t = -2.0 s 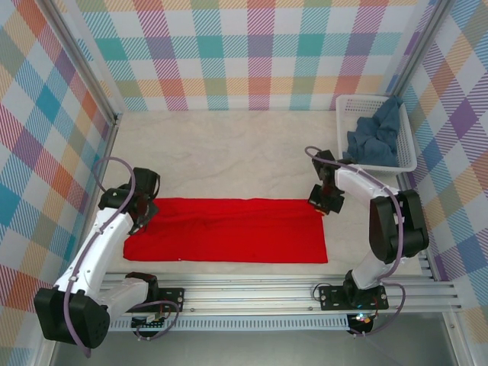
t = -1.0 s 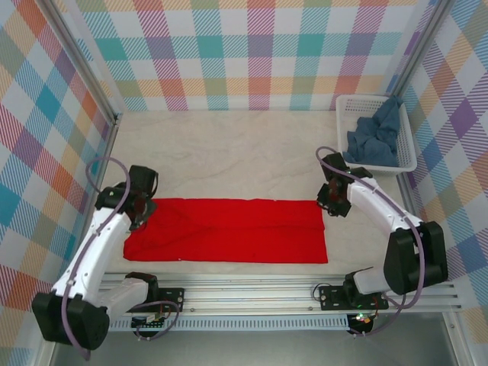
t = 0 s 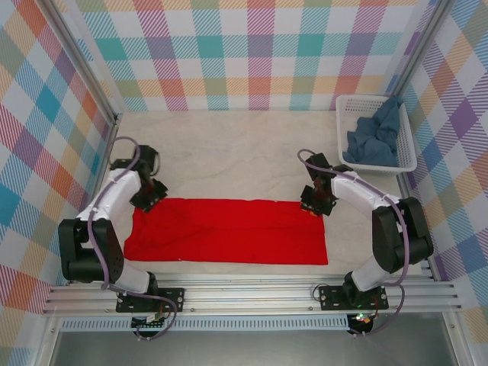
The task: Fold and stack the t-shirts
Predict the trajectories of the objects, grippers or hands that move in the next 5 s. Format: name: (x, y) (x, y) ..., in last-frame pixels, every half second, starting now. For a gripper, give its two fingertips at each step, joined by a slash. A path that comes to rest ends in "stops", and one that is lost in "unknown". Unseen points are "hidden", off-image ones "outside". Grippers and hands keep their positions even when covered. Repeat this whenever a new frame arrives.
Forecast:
red t-shirt with teddy bear print: (227, 232) (236, 217) (245, 203) stops
robot's left gripper: (151, 209)/(159, 202) (152, 213)/(157, 209) (165, 188)/(171, 183) (180, 183)/(189, 178) (186, 192)/(196, 187) (201, 191)/(207, 189) (202, 191)/(207, 190) (206, 194)/(206, 194) (214, 210)/(214, 210) (215, 222)/(221, 219) (208, 211)/(211, 209)
robot's right gripper: (305, 210)/(311, 212) (303, 207)/(307, 209) (314, 178)/(319, 180) (298, 171)/(305, 173) (293, 183)/(301, 185) (294, 182)/(301, 184) (294, 182)/(301, 185) (294, 185)/(301, 187) stops

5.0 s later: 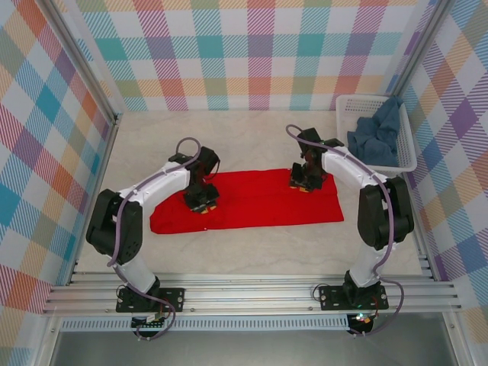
red t-shirt with teddy bear print: (246, 200) (246, 200) (246, 200) (248, 199) (256, 194) (270, 187) (278, 188) (277, 188) (272, 188) (254, 188) (250, 189)
robot's left gripper: (208, 211)/(211, 209) (225, 220)/(226, 220) (217, 214)/(223, 210) (203, 219)/(207, 215) (205, 181)/(209, 178) (242, 150)/(246, 146) (243, 146)/(249, 140) (247, 154)/(254, 148) (249, 185)/(254, 180) (229, 182)/(235, 177) (218, 184)/(227, 179)
robot's right gripper: (293, 187)/(300, 189) (294, 189)/(300, 192) (300, 187)/(307, 189) (309, 189)/(316, 190) (307, 210)/(314, 212) (287, 234)/(293, 239) (264, 224)/(271, 229) (304, 205)/(312, 209) (288, 227)/(296, 229) (263, 231)/(271, 235) (268, 222)/(279, 227)

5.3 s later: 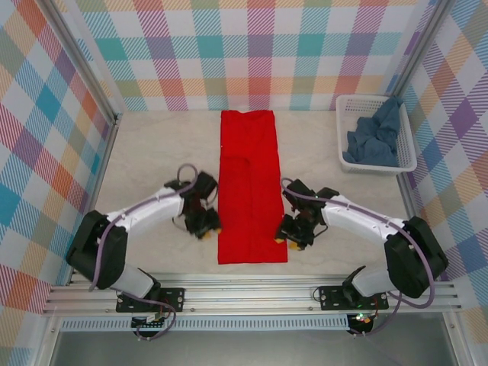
red t-shirt with teddy bear print: (250, 189) (250, 189) (250, 189) (250, 190) (251, 193) (251, 196) (251, 195) (251, 194) (250, 190) (251, 176) (251, 168)
robot's left gripper: (210, 235)/(218, 232) (215, 263)/(224, 259) (222, 262)/(223, 261) (223, 260)/(224, 260) (220, 259)/(220, 259) (216, 265)/(220, 264) (217, 269)/(223, 267) (230, 261)/(230, 261) (223, 249)/(223, 249) (223, 201)/(224, 201) (225, 172)/(225, 171)
robot's right gripper: (278, 241)/(289, 246) (280, 256)/(291, 262) (281, 258)/(289, 263) (281, 258)/(283, 258) (281, 257)/(281, 257) (284, 267)/(285, 268) (280, 267)/(290, 271) (278, 265)/(279, 265) (278, 252)/(278, 252) (276, 203)/(276, 203) (274, 171)/(275, 172)

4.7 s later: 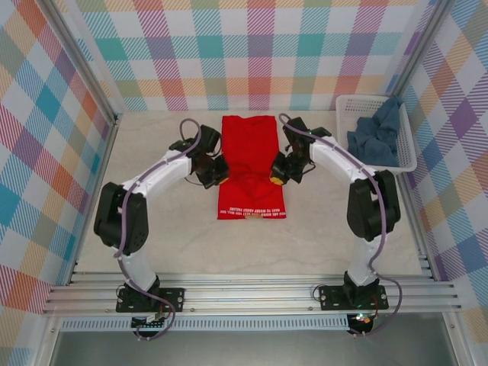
red t-shirt with teddy bear print: (251, 169) (251, 167) (251, 166) (251, 164) (251, 164) (251, 163) (249, 182) (247, 207) (249, 200) (252, 197) (253, 193)
robot's left gripper: (225, 179)/(225, 179) (228, 163)/(228, 163) (220, 175)/(225, 170) (212, 212)/(221, 206) (221, 210)/(226, 206) (225, 207)/(225, 207) (222, 227)/(222, 227) (219, 244)/(219, 244) (217, 210)/(217, 210) (217, 170)/(217, 170) (206, 173)/(214, 164)
robot's right gripper: (274, 181)/(274, 181) (276, 169)/(277, 170) (281, 165)/(286, 169) (283, 198)/(291, 204) (280, 205)/(287, 211) (275, 205)/(275, 205) (277, 221)/(277, 222) (280, 238)/(280, 238) (279, 204)/(279, 204) (267, 161)/(267, 162) (266, 145)/(276, 154)

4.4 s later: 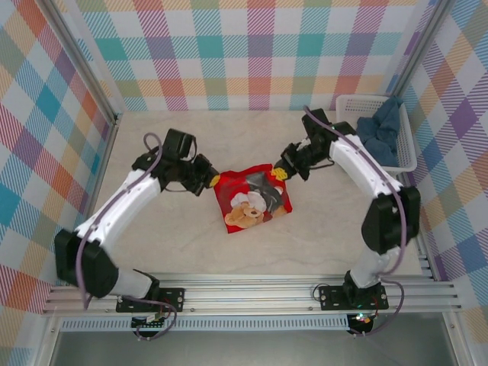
red t-shirt with teddy bear print: (252, 197) (253, 194) (254, 190) (236, 183) (189, 173) (186, 172) (183, 172) (175, 163) (157, 144) (149, 136) (149, 135)
robot's left gripper: (217, 178)/(217, 178) (207, 172)/(215, 162) (231, 203)/(239, 192) (219, 205)/(226, 196) (164, 184)/(171, 175) (180, 189)/(188, 173) (197, 200)/(197, 183) (181, 187)/(180, 175) (157, 165)/(156, 154) (151, 159)/(153, 144) (165, 146)/(166, 140)
robot's right gripper: (274, 175)/(274, 175) (262, 150)/(270, 159) (275, 166)/(285, 172) (264, 180)/(273, 184) (216, 172)/(221, 176) (235, 163)/(243, 171) (264, 171)/(272, 179) (268, 176)/(276, 184) (272, 180)/(280, 188) stops

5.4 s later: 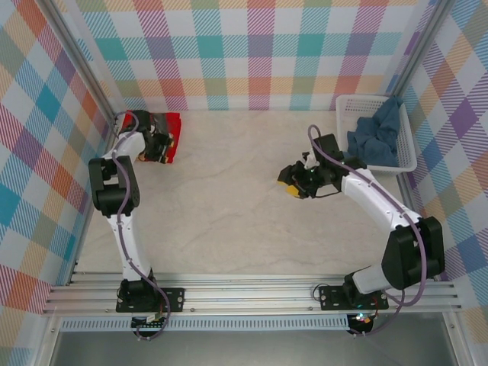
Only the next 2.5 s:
robot's left gripper: (167, 157)/(171, 146) (123, 149)/(139, 123) (122, 206)/(148, 190) (144, 204)/(170, 198) (148, 190)/(173, 185) (149, 184)/(174, 179)
robot's right gripper: (279, 182)/(287, 189) (292, 150)/(310, 158) (323, 164)/(352, 172) (331, 192)/(359, 194) (328, 179)/(353, 182) (326, 175)/(352, 177)

